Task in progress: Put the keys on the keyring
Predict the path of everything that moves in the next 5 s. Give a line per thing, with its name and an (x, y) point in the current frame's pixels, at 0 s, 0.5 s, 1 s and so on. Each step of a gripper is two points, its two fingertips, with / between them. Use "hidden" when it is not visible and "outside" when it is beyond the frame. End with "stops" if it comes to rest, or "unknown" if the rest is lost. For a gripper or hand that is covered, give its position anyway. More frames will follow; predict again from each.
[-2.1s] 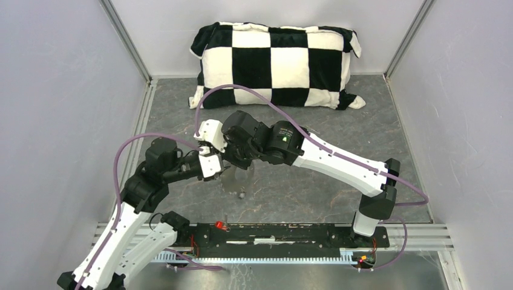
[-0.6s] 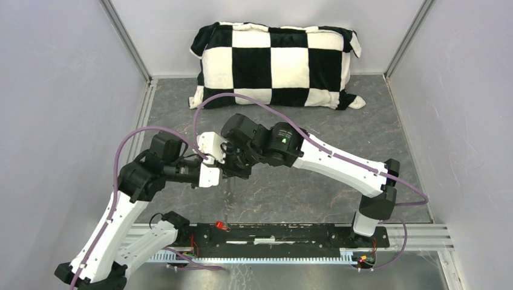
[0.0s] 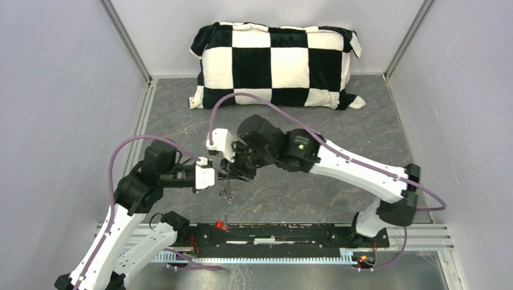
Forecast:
metal keyring plate with keys: (228, 184) (239, 185) (241, 183) (244, 188) (241, 195) (235, 193) (236, 192) (238, 193) (241, 187) (244, 183) (246, 179)
robot's left gripper: (229, 177)/(229, 177) (236, 173)/(236, 173) (240, 178)/(240, 178) (240, 177)/(240, 177) (236, 184)/(236, 184) (232, 184)/(232, 184) (229, 184)/(229, 184) (230, 183)/(230, 183) (237, 174)/(237, 174) (239, 171)/(239, 171) (240, 162)/(239, 171)
robot's right gripper: (228, 175)/(229, 169) (247, 173)/(249, 158) (244, 176)/(244, 164) (243, 178)/(243, 168) (256, 175)/(257, 162) (263, 173)/(265, 162) (258, 175)/(260, 161) (246, 181)/(246, 167) (238, 182)/(238, 169) (237, 174)/(237, 174) (232, 166)/(232, 166)

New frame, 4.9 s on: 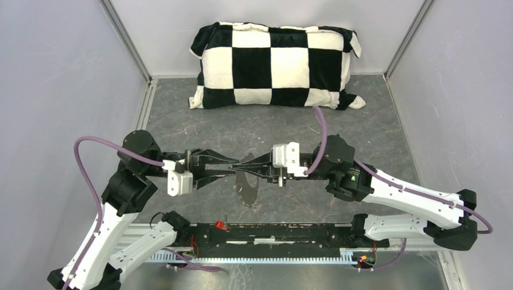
metal keyring plate with keys: (247, 179) (240, 178) (248, 177) (241, 179) (241, 180) (247, 181) (241, 195) (234, 194) (247, 193) (242, 187) (235, 184)
robot's left gripper: (240, 162)/(239, 170) (238, 166)/(237, 170) (236, 165)/(235, 174) (233, 162)/(233, 171) (234, 167)/(234, 173) (235, 172)/(235, 172) (238, 179)/(238, 179) (233, 185)/(233, 185) (234, 181)/(234, 181) (237, 175)/(237, 175) (238, 174)/(238, 174)
robot's right gripper: (232, 166)/(232, 166) (234, 168)/(234, 168) (233, 170)/(233, 170) (232, 167)/(232, 167) (231, 167)/(231, 167) (230, 173)/(231, 169) (257, 175)/(259, 165) (260, 182)/(261, 173) (252, 186)/(253, 178) (247, 181)/(248, 172) (239, 180)/(239, 172)

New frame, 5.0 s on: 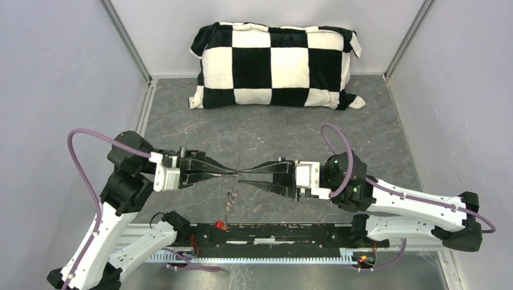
metal keyring plate with keys: (235, 183) (248, 177) (246, 183) (242, 182) (247, 173) (251, 168) (240, 194) (239, 198) (243, 190) (251, 175) (256, 165)
robot's left gripper: (238, 173)/(238, 173) (241, 167)/(241, 167) (241, 167)/(241, 167) (242, 167)/(242, 167) (244, 161)/(244, 161) (249, 154)/(249, 154) (235, 185)/(235, 185) (234, 190)/(234, 190) (234, 189)/(234, 189) (250, 166)/(250, 166) (250, 160)/(252, 181)
robot's right gripper: (239, 180)/(239, 172) (243, 167)/(244, 165) (246, 164)/(247, 157) (243, 169)/(245, 159) (247, 161)/(253, 144) (267, 158)/(279, 142) (259, 174)/(264, 157) (254, 186)/(255, 170) (252, 179)/(255, 161) (276, 157)/(286, 145) (292, 148)/(313, 137)

